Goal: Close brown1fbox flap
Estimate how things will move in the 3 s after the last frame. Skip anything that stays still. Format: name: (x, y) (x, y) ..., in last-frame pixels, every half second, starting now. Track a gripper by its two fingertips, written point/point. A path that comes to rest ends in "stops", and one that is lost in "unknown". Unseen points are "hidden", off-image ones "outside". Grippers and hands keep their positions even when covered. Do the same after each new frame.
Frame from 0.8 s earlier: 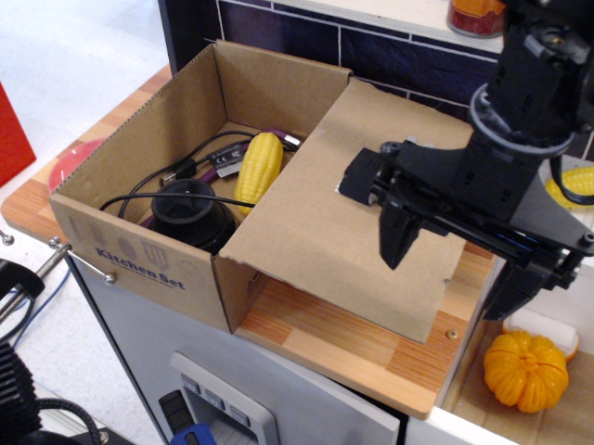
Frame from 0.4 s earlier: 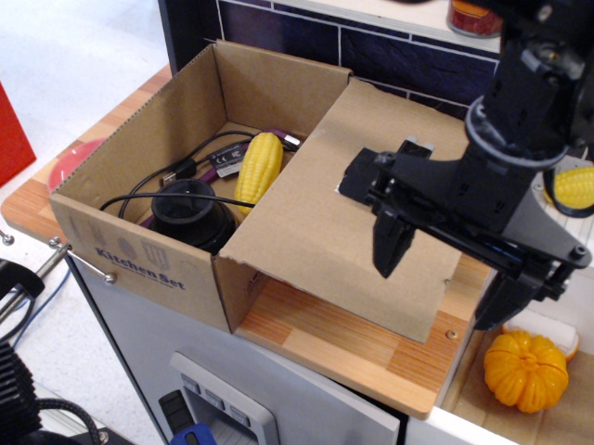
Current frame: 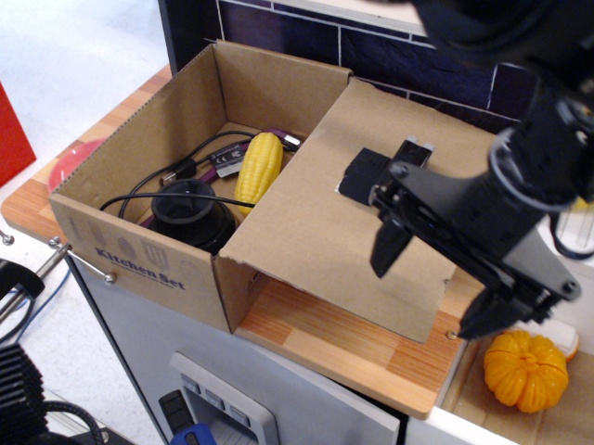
brown cardboard box flap: (373, 202) (373, 202) (373, 202) (374, 200) (379, 185) (347, 154) (304, 130)
black robot gripper: (379, 276)/(463, 337) (374, 287)/(450, 349) (373, 287)/(438, 357) (365, 260)/(430, 341) (370, 215)/(432, 307) (304, 118)/(362, 219) (231, 36)/(280, 145)

